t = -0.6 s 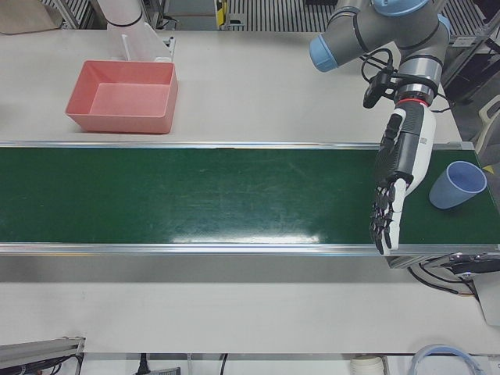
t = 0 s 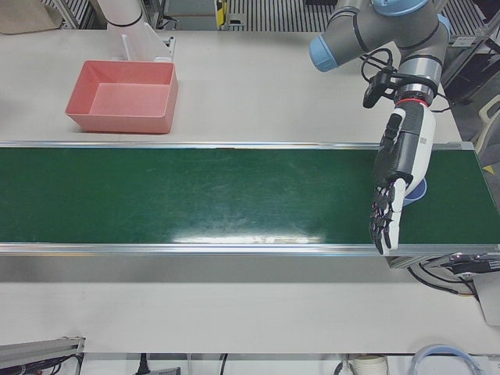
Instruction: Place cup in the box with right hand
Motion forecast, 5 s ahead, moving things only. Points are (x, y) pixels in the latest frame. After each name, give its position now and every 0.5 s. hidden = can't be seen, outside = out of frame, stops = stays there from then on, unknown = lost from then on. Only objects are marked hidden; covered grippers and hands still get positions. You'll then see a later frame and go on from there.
blue plastic cup: (403, 185) (353, 185) (302, 185) (251, 185) (200, 185) (149, 184) (101, 185) (55, 185) (9, 185) hidden hidden

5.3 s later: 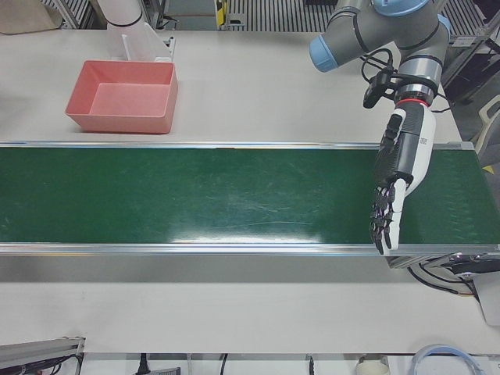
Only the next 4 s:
blue plastic cup: hidden hidden (0, 84) (45, 86) (103, 89) (156, 92) (148, 94) (140, 95) (138, 96)

